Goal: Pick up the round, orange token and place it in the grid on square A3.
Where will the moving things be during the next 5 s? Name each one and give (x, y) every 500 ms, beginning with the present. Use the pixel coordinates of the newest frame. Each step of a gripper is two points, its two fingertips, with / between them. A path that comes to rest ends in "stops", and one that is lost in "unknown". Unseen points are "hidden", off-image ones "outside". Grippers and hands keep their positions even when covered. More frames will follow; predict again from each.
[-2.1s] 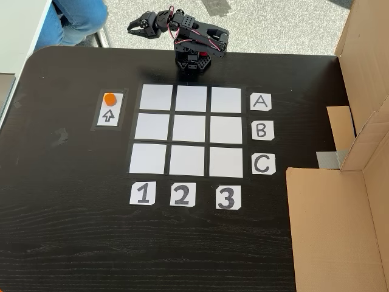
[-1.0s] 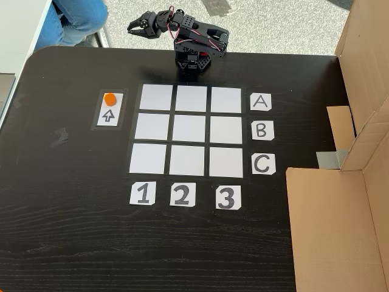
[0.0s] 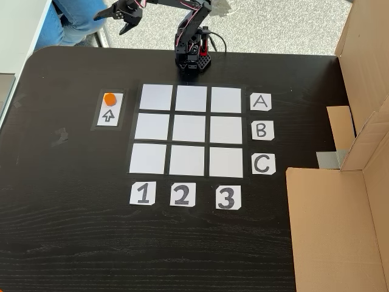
round orange token: (109, 99) (109, 99) (109, 99) (109, 99) (109, 99) (109, 99) (109, 99) (109, 99) (107, 99) (108, 88) (123, 75)
gripper: (119, 34)/(95, 24) (106, 38)/(72, 34) (108, 60)/(76, 69) (114, 73)/(86, 89) (117, 79)/(98, 102) (110, 84)/(94, 108) (112, 91)/(102, 116) (113, 95)/(107, 110) (108, 97)/(106, 103) (106, 85)/(107, 91) (121, 73)/(125, 79)

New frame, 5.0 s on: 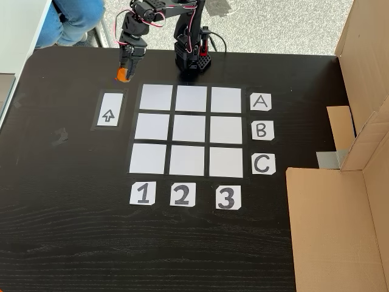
round orange token: (123, 75) (186, 87) (232, 86) (228, 94) (227, 96) stops
gripper: (121, 73)/(125, 79) (181, 87)/(189, 89) (226, 87)/(235, 87) (223, 94)/(231, 95) (222, 99)/(229, 101) (217, 95)/(247, 105) (212, 94)/(244, 104) (152, 43)/(163, 24) outside (126, 26)/(126, 26) (127, 30)/(127, 30)

